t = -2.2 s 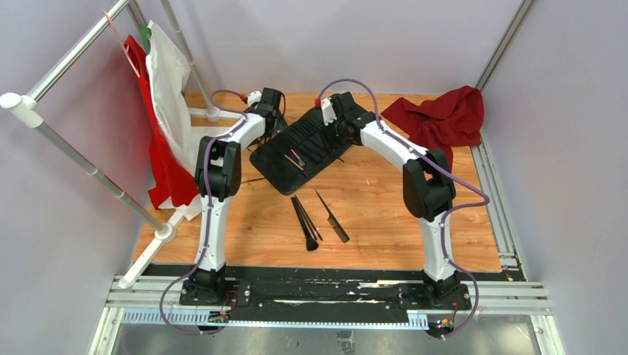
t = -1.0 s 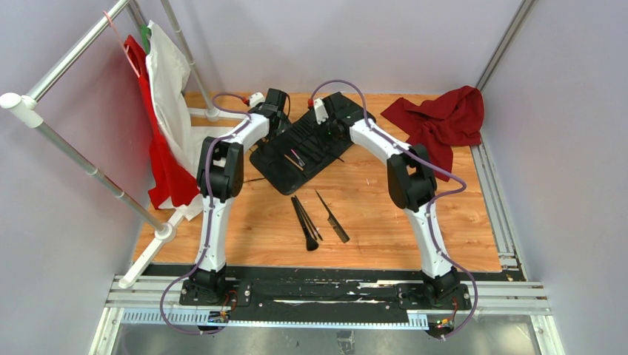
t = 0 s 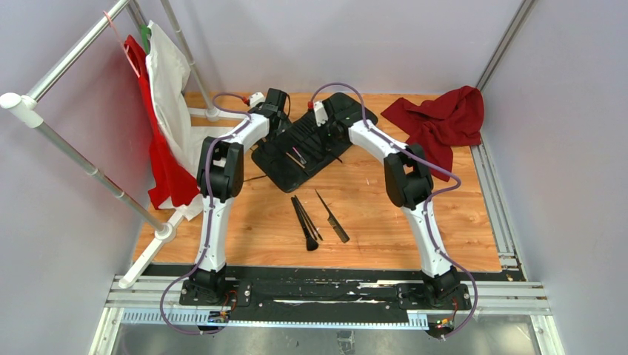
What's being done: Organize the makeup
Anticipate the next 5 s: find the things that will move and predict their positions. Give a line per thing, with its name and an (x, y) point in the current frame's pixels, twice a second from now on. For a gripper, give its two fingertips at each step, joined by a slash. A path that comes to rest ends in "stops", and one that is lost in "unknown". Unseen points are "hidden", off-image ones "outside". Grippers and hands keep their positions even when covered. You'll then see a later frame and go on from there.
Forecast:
thin black makeup brush: (327, 144) (323, 139) (321, 135) (320, 134) (320, 133) (320, 133) (320, 134) (320, 134) (318, 136) (315, 139) (308, 144)
robot's left gripper: (264, 140)/(284, 127) (266, 139)/(285, 126) (266, 139)/(285, 127) (266, 139)/(286, 127) (267, 139)/(287, 127) (267, 139)/(287, 127) (266, 141)/(286, 129) (265, 143)/(285, 130) (261, 144)/(280, 131) (257, 141)/(277, 127) (256, 150)/(276, 135)
robot's right gripper: (323, 146)/(323, 146) (319, 143)/(319, 143) (314, 140)/(314, 140) (308, 138)/(311, 136) (306, 139)/(313, 134) (310, 128)/(319, 123) (330, 116)/(340, 112) (332, 122)/(342, 118) (330, 130)/(340, 127) (328, 134)/(338, 131) (319, 144)/(328, 141)

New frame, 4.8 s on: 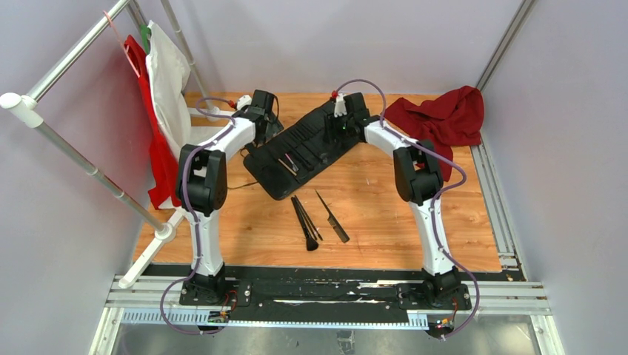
black makeup brush roll: (303, 147) (297, 154) (291, 161) stops
thin black makeup brush: (312, 141) (301, 149) (291, 156) stops
robot's right gripper: (323, 140)/(332, 137) (310, 152)/(320, 148) (304, 157)/(313, 154) (308, 153)/(318, 149) (320, 132)/(332, 127) (324, 162)/(336, 155) (320, 194)/(330, 187) (312, 212)/(321, 204) (311, 216)/(320, 208) (311, 219)/(320, 211) (309, 223)/(316, 216)

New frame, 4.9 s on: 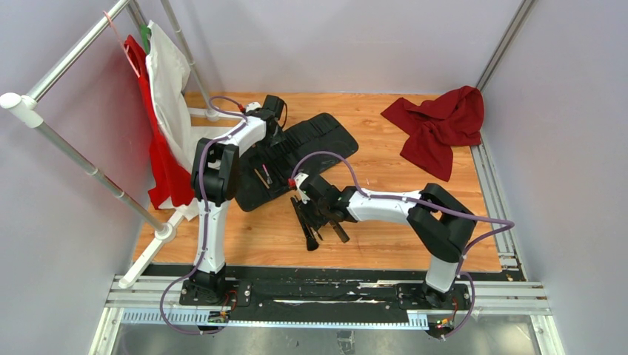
thin black makeup brush: (309, 218) (311, 217) (312, 211) (309, 181) (308, 159) (305, 160) (304, 165) (304, 168) (304, 166) (301, 169) (298, 171)
robot's right gripper: (309, 223)/(316, 216) (311, 220)/(313, 218) (313, 216)/(313, 216) (307, 179)/(307, 179) (311, 159)/(311, 159) (307, 164)/(307, 164) (306, 169)/(306, 169) (306, 171)/(306, 171) (305, 170)/(305, 170) stops

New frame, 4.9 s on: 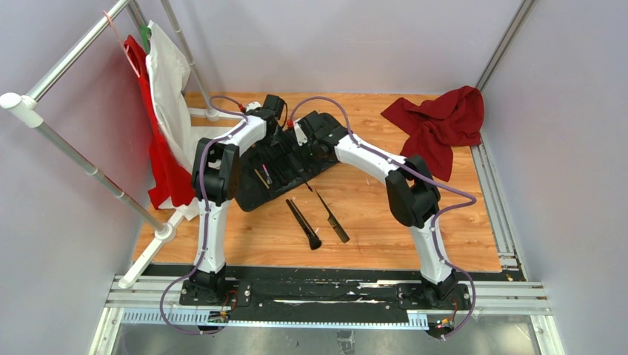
thin black makeup brush: (298, 171) (298, 171) (297, 171) (297, 171) (298, 170) (300, 165) (302, 158) (302, 157) (303, 161) stops
robot's right gripper: (305, 170)/(310, 166) (301, 176)/(307, 172) (299, 179)/(305, 174) (300, 184)/(306, 180) (303, 182)/(303, 182) (307, 180)/(307, 180) (308, 169)/(308, 169) (309, 168)/(309, 168) (310, 173)/(310, 173) stops

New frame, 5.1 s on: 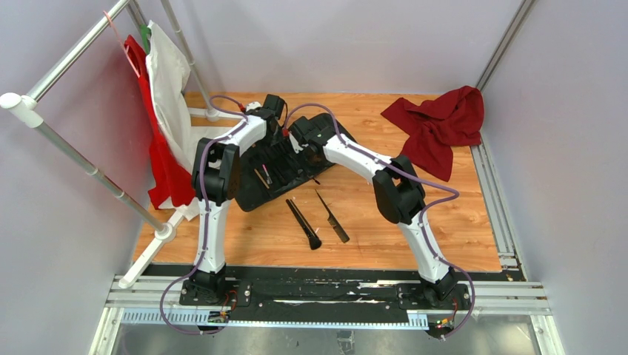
thin black makeup brush: (302, 165) (302, 163) (301, 161) (297, 154) stops
robot's right gripper: (310, 176)/(310, 176) (311, 175)/(311, 175) (309, 172)/(309, 172) (304, 167)/(304, 167) (299, 165)/(299, 165) (294, 161)/(294, 161) (290, 162)/(297, 158) (298, 157)/(307, 152) (302, 182)/(311, 175) (299, 216)/(308, 207) (296, 228)/(304, 219)

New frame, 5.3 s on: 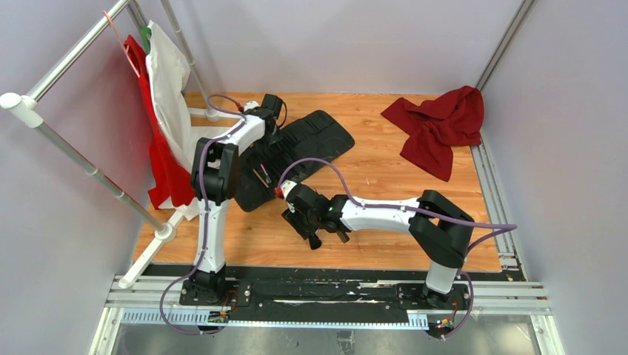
large black powder brush: (304, 226) (304, 226) (304, 226) (302, 227) (300, 228) (304, 225) (319, 164) (325, 147) (318, 151) (316, 155) (314, 156)
robot's right gripper: (297, 230)/(304, 222) (297, 232)/(304, 224) (297, 233)/(304, 225) (297, 234)/(303, 227) (298, 231)/(300, 229) (303, 226)/(305, 224) (318, 162)/(320, 161) (326, 151)/(328, 149) (318, 156)/(320, 155) (316, 161)/(318, 160) (316, 162)/(317, 161)

